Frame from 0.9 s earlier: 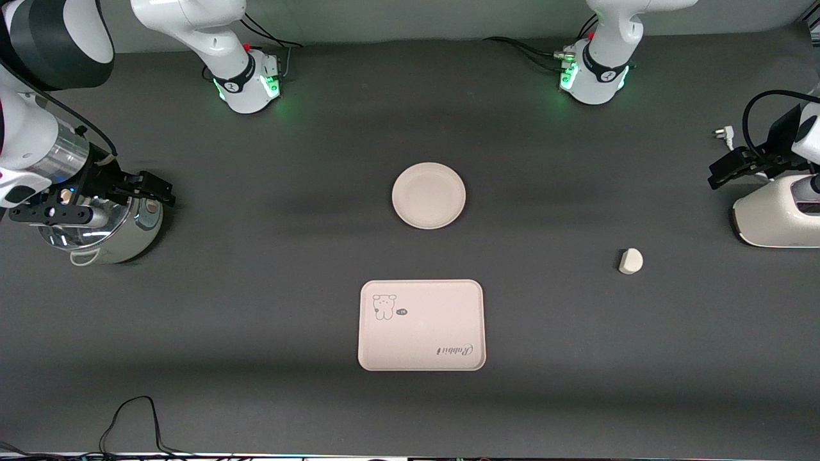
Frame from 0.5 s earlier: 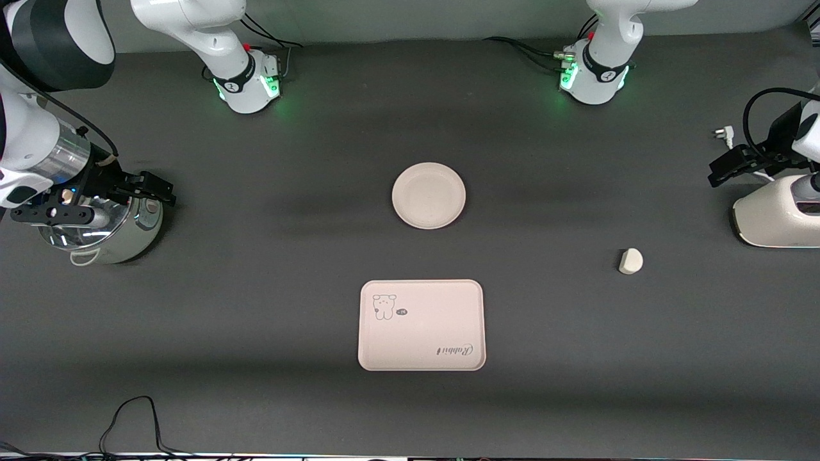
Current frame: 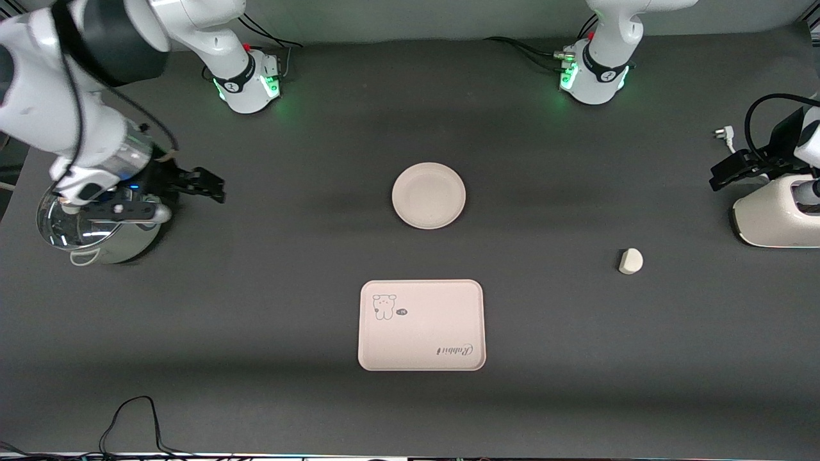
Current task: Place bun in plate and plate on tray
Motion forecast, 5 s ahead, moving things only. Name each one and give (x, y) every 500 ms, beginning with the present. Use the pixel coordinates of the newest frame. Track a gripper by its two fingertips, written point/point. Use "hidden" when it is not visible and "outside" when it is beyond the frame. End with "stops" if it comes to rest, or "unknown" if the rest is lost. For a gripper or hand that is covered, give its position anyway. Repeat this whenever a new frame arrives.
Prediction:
round cream plate: (428, 196) (428, 196) (428, 196) (428, 196) (428, 196) (428, 196) (432, 199) (438, 203) (454, 189) (451, 236) (428, 297)
small white bun: (630, 261) (630, 261) (630, 261) (630, 261) (630, 261) (630, 261) (634, 263) (649, 259) (687, 222) (697, 196) (641, 201)
robot's left gripper: (715, 186)/(766, 176) (692, 200)/(740, 191) (663, 232)/(705, 232) (639, 239)/(676, 247) (613, 246)/(646, 256) (616, 254)/(647, 265) (627, 265)/(634, 268) (643, 261)/(651, 264) (687, 220)/(697, 224) (700, 190)/(711, 193) (637, 200)/(648, 202)
robot's right gripper: (177, 199)/(220, 199) (245, 203)/(286, 200) (325, 201)/(361, 191) (365, 200)/(396, 192) (381, 203)/(411, 197) (390, 206)/(411, 201) (400, 205)/(402, 205) (402, 206)/(404, 206) (414, 189)/(415, 189) (411, 232)/(413, 231) (385, 296)/(387, 296)

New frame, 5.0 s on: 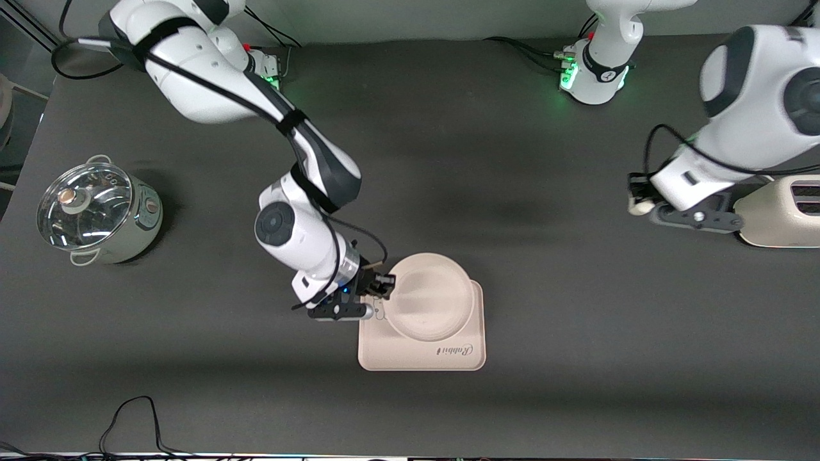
round cream plate: (428, 297) (421, 313) (441, 301) (465, 279) (456, 291) (438, 311) (428, 324) stops
small white bun: (641, 201) (580, 228) (523, 256) (487, 270) (477, 282) (466, 299) (455, 313) stops
robot's left gripper: (637, 200)/(648, 202) (573, 228)/(583, 227) (524, 259)/(534, 256) (489, 269)/(498, 265) (475, 277)/(507, 259) (564, 284)/(603, 267) (652, 252)/(695, 240) (654, 225)/(697, 214) (680, 202)/(727, 192) (700, 193)/(750, 183) (722, 183)/(771, 173)
robot's right gripper: (385, 296)/(387, 296) (382, 313)/(384, 313) (390, 311)/(391, 311) (435, 270)/(436, 270) (427, 277)/(429, 277) (393, 312)/(394, 312) (388, 319)/(399, 321) (343, 321)/(380, 322) (248, 270)/(291, 271) (130, 215)/(177, 218) (114, 209)/(160, 211)

